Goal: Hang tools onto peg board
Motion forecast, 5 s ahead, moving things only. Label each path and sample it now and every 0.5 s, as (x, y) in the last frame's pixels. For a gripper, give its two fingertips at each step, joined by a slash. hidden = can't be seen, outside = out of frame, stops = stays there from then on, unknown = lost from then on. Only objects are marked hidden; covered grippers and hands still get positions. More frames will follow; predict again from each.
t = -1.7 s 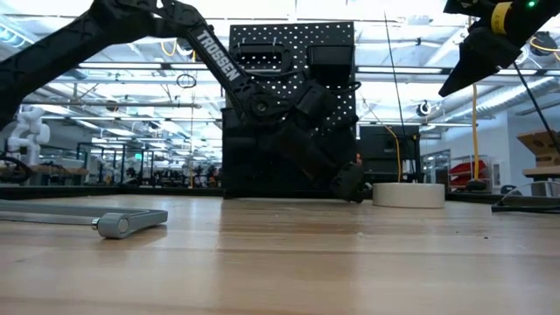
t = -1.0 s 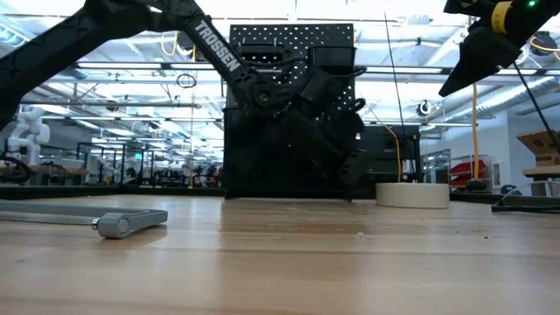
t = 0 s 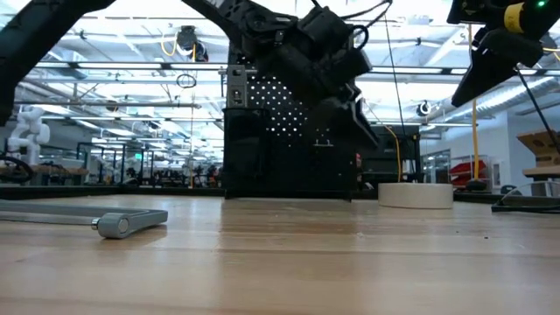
roll of masking tape: (416, 195) (416, 195) (416, 195) (416, 195) (401, 195) (378, 195) (361, 196) (352, 196) stops
robot's left gripper: (379, 140)/(376, 146) (407, 146)/(409, 152) (401, 167)/(404, 173) (397, 170)/(399, 176) (388, 178)/(388, 185) (364, 181)/(361, 186) (340, 199)/(333, 202) (326, 196)/(318, 200) (335, 181)/(328, 186) (338, 148)/(332, 152) (331, 139)/(315, 142)
robot's right gripper: (453, 105)/(454, 101) (453, 107)/(455, 104) (454, 161)/(454, 161) (447, 185)/(447, 185) (426, 197)/(426, 197) (403, 191)/(403, 191) (378, 173)/(378, 173) (377, 171)/(377, 171) (380, 174)/(380, 174) stops

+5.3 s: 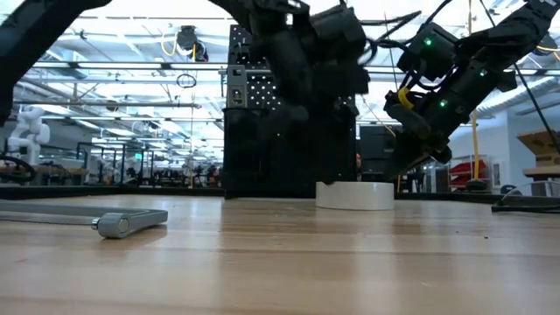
roll of masking tape: (354, 195) (354, 195) (347, 191) (341, 180) (336, 160) (331, 141) (325, 145) (321, 148) (320, 152) (325, 155) (328, 155)
robot's left gripper: (347, 172)/(326, 181) (341, 185)/(324, 195) (338, 198)/(328, 205) (335, 194)/(332, 197) (337, 170)/(335, 176) (340, 142)/(340, 148) (331, 154)/(330, 160) (318, 157)/(317, 163) (323, 161)/(322, 167) (329, 161)/(327, 176) (327, 161)/(327, 176)
robot's right gripper: (384, 177)/(384, 177) (386, 177)/(386, 177) (389, 172)/(389, 172) (406, 137)/(407, 138) (408, 133)/(409, 134) stops

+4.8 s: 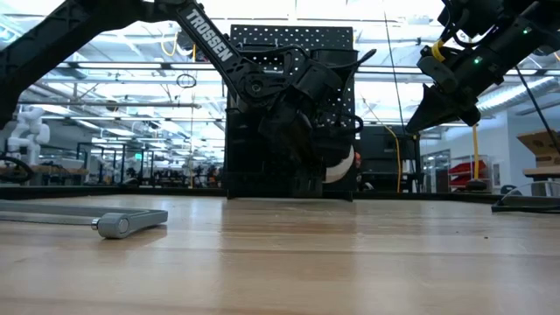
robot's left gripper: (326, 162)/(325, 177) (331, 156)/(332, 170) (326, 163)/(326, 177) (325, 159)/(325, 180) (326, 157)/(326, 181) (331, 148)/(332, 173) (323, 81)/(334, 98) (253, 76)/(259, 82) (147, 82)/(113, 52) (115, 99)/(87, 78) (144, 81)/(115, 59)
robot's right gripper: (406, 130)/(406, 131) (406, 131)/(407, 131) (406, 131)/(407, 131) (406, 131)/(407, 132) (406, 131)/(406, 132) (406, 131)/(406, 132) (408, 133)/(409, 134) (405, 128)/(406, 129) (397, 140)/(398, 141) (382, 93)/(382, 95) (425, 58)/(425, 61)

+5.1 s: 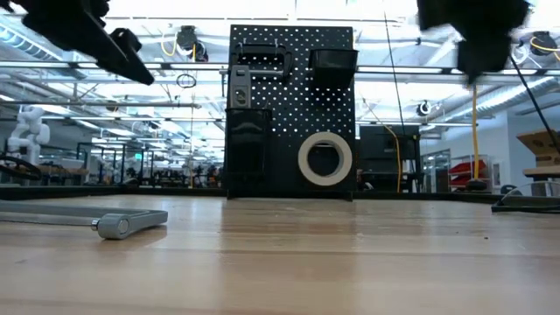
black-framed safety glasses: (534, 199) (534, 199) (534, 199) (534, 199) (534, 199) (534, 199) (534, 199) (533, 199) (520, 194) (467, 135) (363, 45)
robot's left gripper: (151, 81)/(124, 64) (170, 82)/(148, 70) (170, 82)/(148, 70) (169, 82)/(147, 65) (166, 85)/(144, 70) (166, 85)/(143, 69) (167, 83)/(145, 67) (168, 82)/(146, 66) (168, 82)/(146, 66) (168, 82)/(146, 66) (176, 70)/(156, 49)
robot's right gripper: (460, 83)/(460, 85) (511, 136)/(509, 133) (532, 173)/(529, 165) (523, 176)/(522, 171) (507, 170)/(508, 166) (502, 177)/(504, 176) (530, 204)/(529, 199) (531, 216)/(531, 213) (523, 214)/(523, 214) (442, 144)/(442, 144) (340, 26)/(340, 26)

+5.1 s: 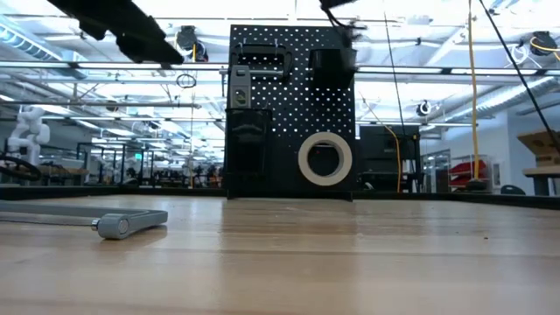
black-framed safety glasses: (339, 26) (289, 17) (266, 40) (263, 54) (260, 68) (257, 79) (255, 81) (253, 91) (252, 101) stops
robot's left gripper: (182, 61)/(163, 39) (179, 82)/(168, 67) (180, 64)/(171, 48) (177, 71)/(166, 56) stops
robot's right gripper: (326, 11)/(326, 11) outside (255, 8)/(255, 8) (252, 13)/(252, 13) (243, 43)/(243, 43) (247, 57)/(247, 57) (244, 57)/(246, 56) (244, 64)/(247, 63) (242, 75)/(249, 71) (237, 67)/(248, 60) (244, 76)/(250, 70)

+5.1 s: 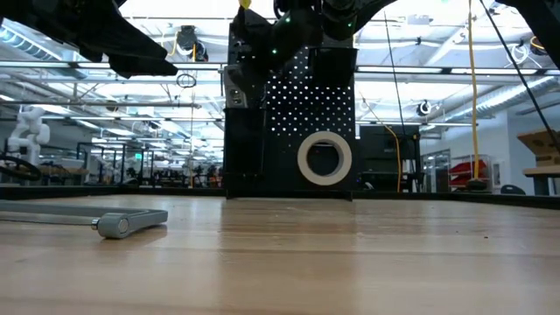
robot's left gripper: (177, 71)/(165, 55) (177, 71)/(165, 56) (177, 70)/(165, 54) (177, 70)/(165, 54) (177, 70)/(165, 54) (177, 70)/(165, 54) (177, 70)/(165, 54) (204, 19)/outside (227, 8)/outside (246, 41)/(246, 41) (246, 65)/(246, 65)
robot's right gripper: (245, 79)/(251, 72) (247, 73)/(252, 66) (263, 56)/(269, 52) (256, 63)/(256, 63) (251, 61)/(251, 61) (249, 58)/(249, 58) (246, 29)/(246, 29) (313, 12)/(313, 12) (371, 65)/(371, 65) (373, 59)/(373, 59) (373, 59)/(373, 59)

